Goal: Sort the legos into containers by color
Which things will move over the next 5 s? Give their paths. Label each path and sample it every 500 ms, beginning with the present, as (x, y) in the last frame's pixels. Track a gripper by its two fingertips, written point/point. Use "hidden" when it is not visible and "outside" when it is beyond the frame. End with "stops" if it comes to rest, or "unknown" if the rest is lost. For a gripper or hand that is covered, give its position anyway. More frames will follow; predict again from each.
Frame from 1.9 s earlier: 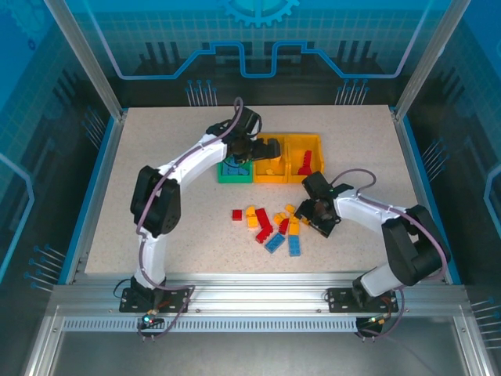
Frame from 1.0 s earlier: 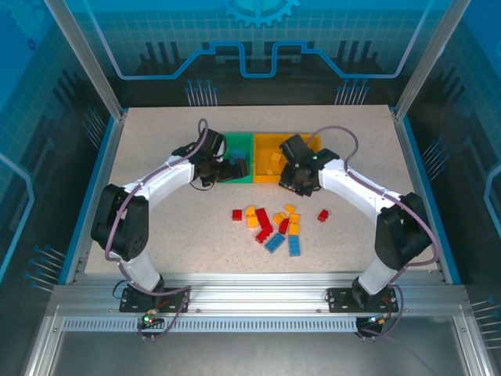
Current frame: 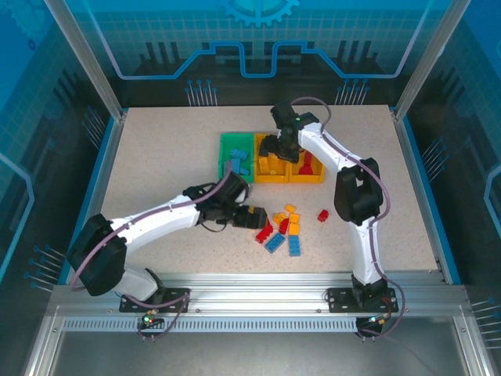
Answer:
blue brick: (275, 243) hidden hidden hidden hidden (260, 203) (244, 161) stops
red arch brick: (264, 234) hidden hidden hidden hidden hidden (274, 226) stops
robot's left gripper: (237, 219)/(262, 222) (254, 248)/(275, 263) (263, 244)/(284, 260) (265, 239)/(282, 253) (264, 244)/(272, 250) (250, 210)/(260, 214) (236, 167)/(245, 168) (231, 154)/(250, 153) (220, 162)/(245, 159) (215, 174)/(240, 171) (213, 177)/(238, 174)
robot's right gripper: (265, 155)/(284, 160) (294, 169)/(316, 176) (307, 174)/(329, 182) (314, 176)/(336, 186) (318, 184)/(340, 194) (306, 215)/(329, 221) (293, 237)/(316, 239) (287, 236)/(307, 237) (285, 241)/(305, 240) (284, 243)/(305, 242) (282, 249)/(300, 247)

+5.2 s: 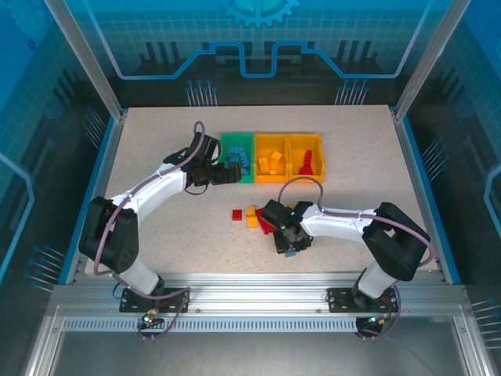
blue brick: (289, 247) (262, 193) (246, 159) (244, 163) (244, 165) (243, 165) (243, 165) hidden hidden (243, 165) (243, 165)
small red brick: hidden (323, 215) (323, 215) (323, 215) (323, 215) (323, 215) (323, 215) (323, 215) (323, 215) hidden (308, 156)
robot's left gripper: (211, 178)/(236, 175) (204, 183)/(229, 179) (201, 199)/(226, 193) (219, 214)/(245, 210) (224, 221)/(243, 217) (225, 222)/(239, 219) (230, 213)/(237, 212) (243, 176)/(259, 176) (227, 193)/(252, 194) (214, 197)/(240, 197) (214, 203)/(238, 205)
robot's right gripper: (283, 247)/(293, 246) (257, 194)/(265, 194) (236, 158)/(243, 159) (231, 155)/(251, 159) (271, 155)/(294, 160) (292, 167)/(316, 173) (311, 188)/(336, 194) (316, 214)/(340, 222) (315, 217)/(329, 223) (316, 195)/(322, 197) (303, 154)/(308, 156)

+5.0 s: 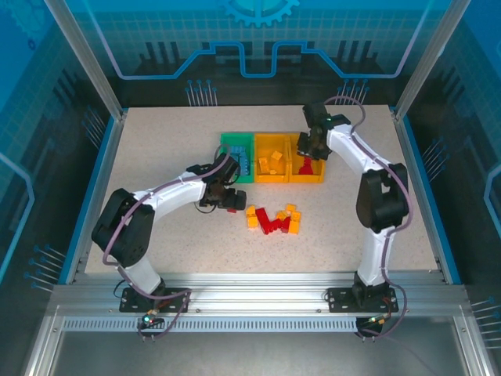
small red brick: (308, 156) (311, 159) (312, 162) stops
square red brick: (233, 207) (233, 207) (236, 200) hidden hidden hidden hidden hidden hidden (295, 160) (295, 160)
square yellow brick: (294, 227) (294, 227) (294, 227) (294, 227) (294, 227) (293, 227) (292, 227) (287, 213) (279, 190) (272, 168) (271, 163)
robot's left gripper: (213, 202)/(238, 205) (222, 207)/(239, 209) (231, 202)/(238, 203) (275, 148)/(282, 148) (297, 158)/(304, 158) (293, 157)/(313, 156) (282, 158)/(305, 157) (257, 169)/(280, 166) (237, 187)/(261, 185) (234, 212)/(259, 214) (246, 231)/(266, 238)
robot's right gripper: (303, 154)/(308, 155) (298, 154)/(318, 160) (318, 162)/(339, 171) (316, 205)/(337, 213) (303, 221)/(323, 228) (293, 225)/(311, 231) (288, 224)/(306, 229) (291, 225)/(304, 229) (281, 195)/(289, 197) (268, 156)/(276, 159) (267, 157)/(285, 164)

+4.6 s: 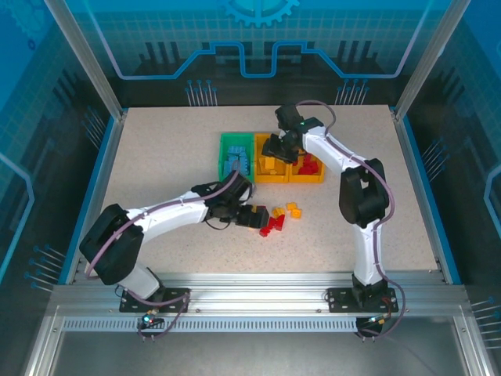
red arch brick: (268, 227) hidden hidden hidden hidden (301, 159) stops
red sloped brick: (279, 222) (279, 222) (279, 222) (279, 222) (279, 222) (279, 222) (280, 223) (280, 223) (288, 204) (308, 157) (307, 150)
robot's left gripper: (239, 218)/(263, 221) (248, 233)/(268, 240) (261, 229)/(274, 234) (263, 228)/(269, 231) (291, 168)/(298, 171) (297, 158)/(305, 160) (284, 150)/(308, 152) (247, 164)/(271, 163) (232, 174)/(257, 173) (228, 181)/(253, 180) (238, 203)/(264, 205)
robot's right gripper: (266, 155)/(277, 159) (270, 158)/(289, 164) (301, 162)/(320, 172) (328, 170)/(347, 182) (327, 201)/(345, 214) (313, 218)/(331, 228) (286, 223)/(305, 228) (270, 221)/(287, 224) (277, 218)/(283, 219) (304, 156)/(309, 158) (302, 149)/(308, 151)

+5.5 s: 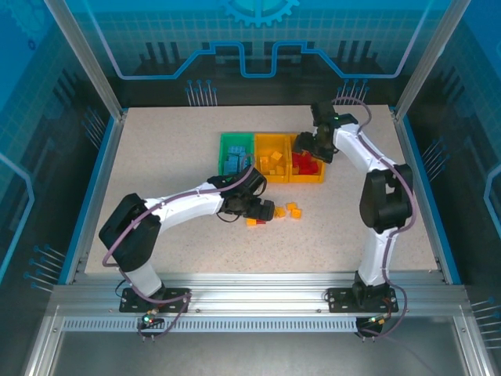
small yellow brick: (276, 211) (276, 211) (276, 211) (276, 211) (274, 204) (276, 171) (275, 164) (274, 165) hidden hidden hidden
robot's left gripper: (241, 209)/(267, 214) (232, 206)/(258, 209) (207, 214)/(234, 212) stops
robot's right gripper: (298, 152)/(317, 158) (284, 186)/(303, 189) (269, 209)/(283, 207) (273, 211)/(279, 209) (274, 206)/(276, 206) (275, 171)/(277, 172) (267, 155)/(275, 157) (272, 168)/(290, 169) (275, 210)/(289, 208) (276, 215)/(287, 213) (272, 203)/(277, 202)

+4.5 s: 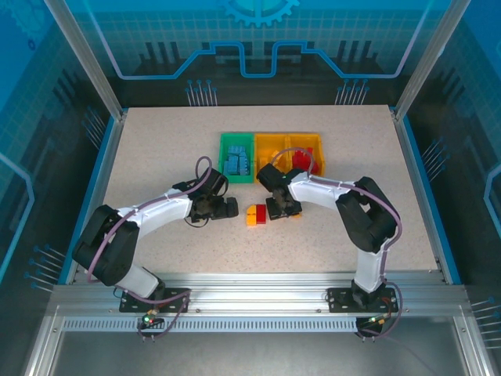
long red brick: (261, 214) (261, 214) (261, 214) (261, 214) (261, 214) (263, 216) (268, 219) (268, 219) (270, 216) (284, 193) (306, 157)
robot's left gripper: (205, 215)/(231, 211) (205, 215)/(231, 211) (209, 216)/(234, 212) (218, 214)/(244, 211) (218, 214)/(244, 211) (216, 216)/(242, 213) (215, 216)/(241, 213) (215, 216)/(241, 214) (215, 215)/(241, 213) stops
robot's right gripper: (276, 215)/(287, 212) (274, 207)/(279, 206) (271, 165)/(277, 166) (266, 170)/(285, 173) (263, 204)/(279, 205) (260, 211)/(272, 211) (270, 216)/(280, 217) (266, 219)/(277, 219) (268, 223)/(275, 223) (279, 192)/(285, 192) (302, 157)/(308, 158)

